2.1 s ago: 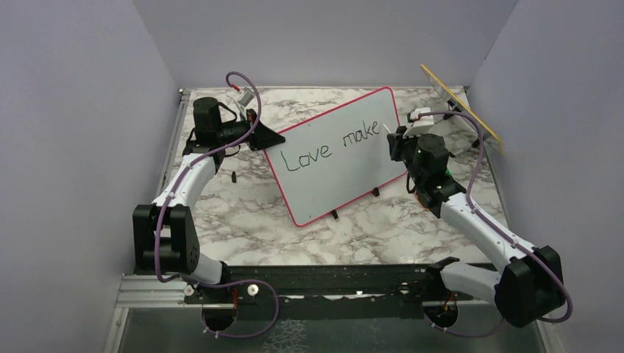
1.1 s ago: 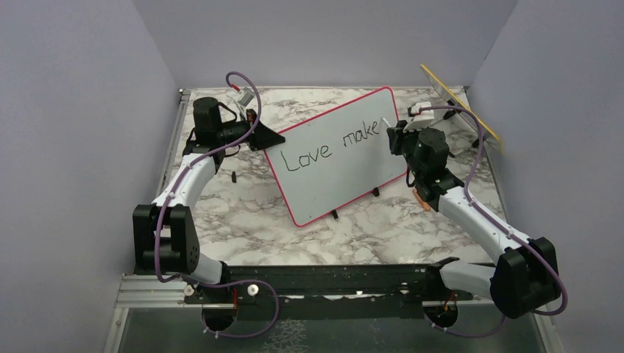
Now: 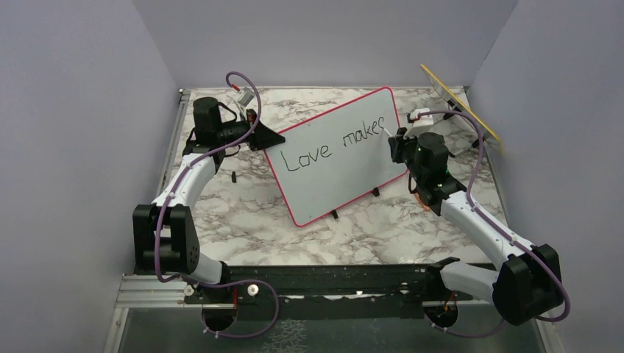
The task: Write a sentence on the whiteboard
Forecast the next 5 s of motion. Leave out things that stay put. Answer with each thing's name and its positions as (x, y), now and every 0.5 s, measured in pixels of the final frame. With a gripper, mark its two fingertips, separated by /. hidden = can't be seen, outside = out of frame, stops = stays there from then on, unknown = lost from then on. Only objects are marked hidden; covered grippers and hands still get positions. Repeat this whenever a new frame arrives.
white marker pen: (393, 139) (394, 142) (394, 143) (387, 152) (365, 173) (352, 183) (336, 192) (329, 193) (323, 193) (322, 195) (322, 201)
robot's right gripper: (391, 138)/(394, 138) (391, 142)/(393, 142) (393, 139)/(396, 139) (383, 150)/(385, 149) (363, 173)/(365, 171) (346, 181)/(348, 179) (330, 190)/(332, 188) (324, 186)/(326, 184) (319, 189)/(321, 187) (319, 190)/(321, 188) (323, 198)/(325, 195)

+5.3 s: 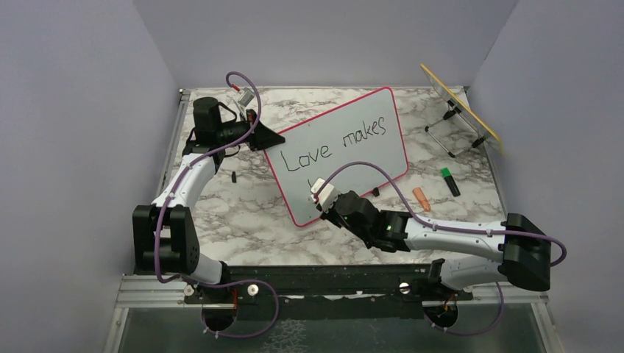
white marker pen: (323, 205) (325, 206) (328, 203) (328, 201) (328, 201) (331, 201) (331, 202) (331, 203) (331, 203) (331, 205) (336, 202)

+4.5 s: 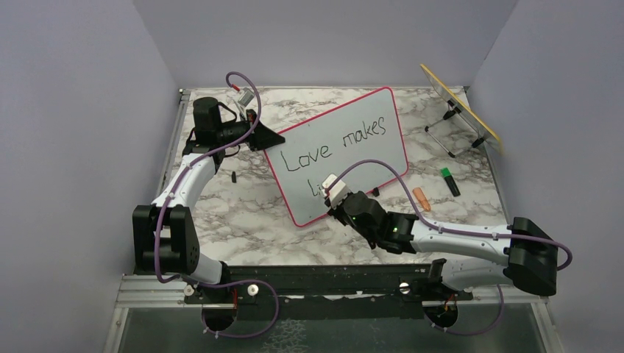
white marker pen: (331, 205) (336, 202) (338, 196) (338, 192) (337, 191) (336, 193) (335, 199) (336, 202) (338, 195) stops
robot's right gripper: (332, 199)/(333, 197) (334, 199)/(336, 197) (336, 189)/(338, 187) (335, 187)/(338, 185) (336, 186)/(338, 184) (334, 189)/(336, 187) (337, 198)/(338, 196) (336, 207)/(337, 205) (335, 192)/(337, 190) stops

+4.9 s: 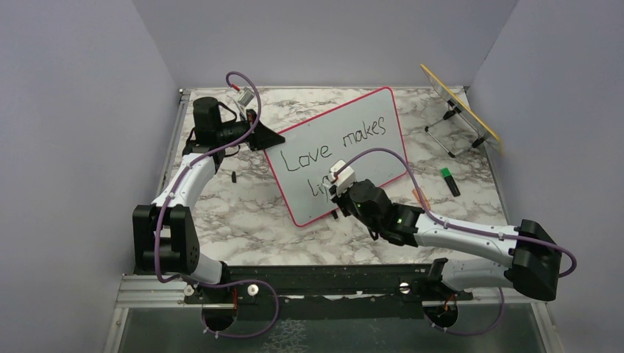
white marker pen: (335, 194) (339, 192) (342, 191) stops
robot's right gripper: (332, 191)/(334, 189) (332, 191)/(334, 189) (336, 188)/(338, 187) (342, 187)/(344, 185) (342, 189)/(345, 188) (342, 190)/(344, 188) (345, 188)/(347, 186) (347, 186)/(349, 184) (346, 185)/(348, 183) stops

